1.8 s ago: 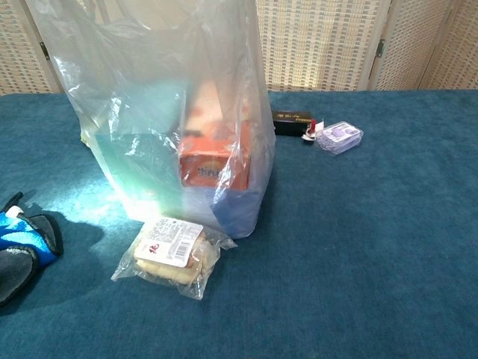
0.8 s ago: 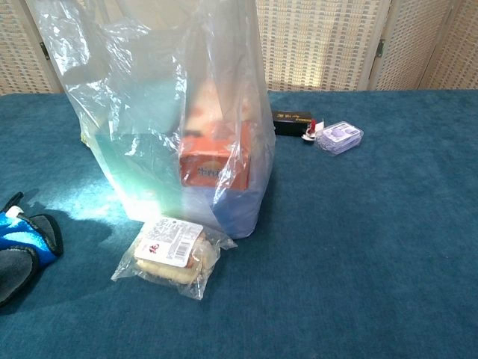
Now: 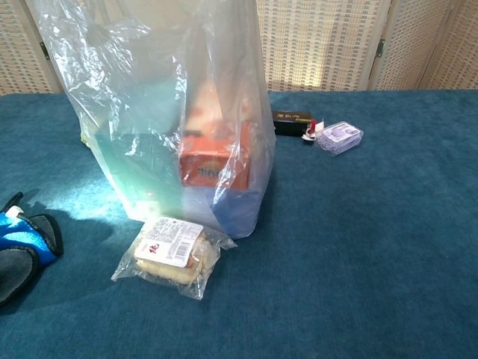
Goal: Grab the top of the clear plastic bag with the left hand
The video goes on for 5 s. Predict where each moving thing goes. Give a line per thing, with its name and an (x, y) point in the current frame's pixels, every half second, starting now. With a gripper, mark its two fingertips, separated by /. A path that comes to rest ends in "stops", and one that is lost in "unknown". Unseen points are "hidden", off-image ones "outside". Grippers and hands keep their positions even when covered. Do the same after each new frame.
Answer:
clear plastic bag with boxes: (169, 106) (169, 106) (169, 106) (163, 106) (159, 107) (163, 107) (163, 107) (164, 106) (172, 108) stops
left gripper: outside outside outside outside (31, 21)/(34, 1) (41, 21)/(44, 1) (23, 28)/(28, 11) (36, 25)/(40, 15) (78, 14)/(79, 9) (102, 6)/(102, 2) outside

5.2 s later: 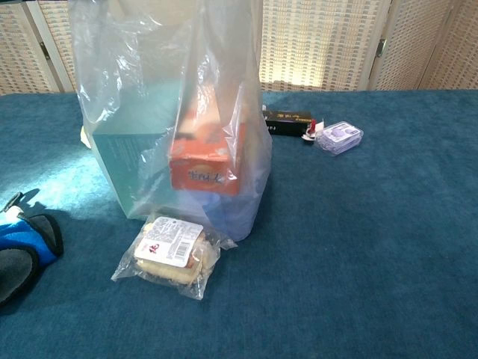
clear plastic bag with boxes: (173, 110) (173, 110) (177, 111) (179, 113) (181, 112) (183, 112) (186, 113) (190, 113) (187, 113) stops
left gripper: outside (129, 4)/(128, 2) (157, 4)/(155, 2) (171, 9)/(169, 6) (190, 4)/(188, 2) outside outside outside outside outside outside

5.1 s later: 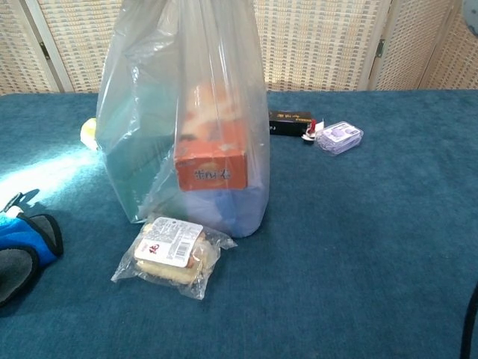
clear plastic bag with boxes: (184, 114) (184, 114) (184, 114) (186, 116) (186, 118) (187, 119) (186, 119) (186, 119) (189, 118) (191, 116) (176, 110)

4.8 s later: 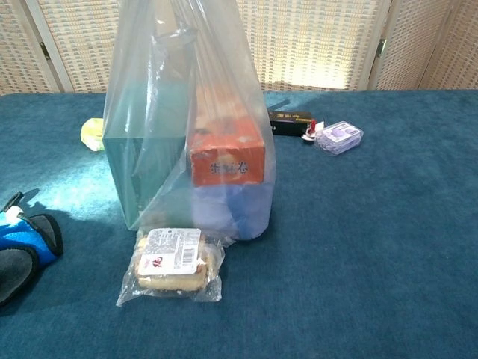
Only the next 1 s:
clear plastic bag with boxes: (187, 114) (159, 103) (147, 78)

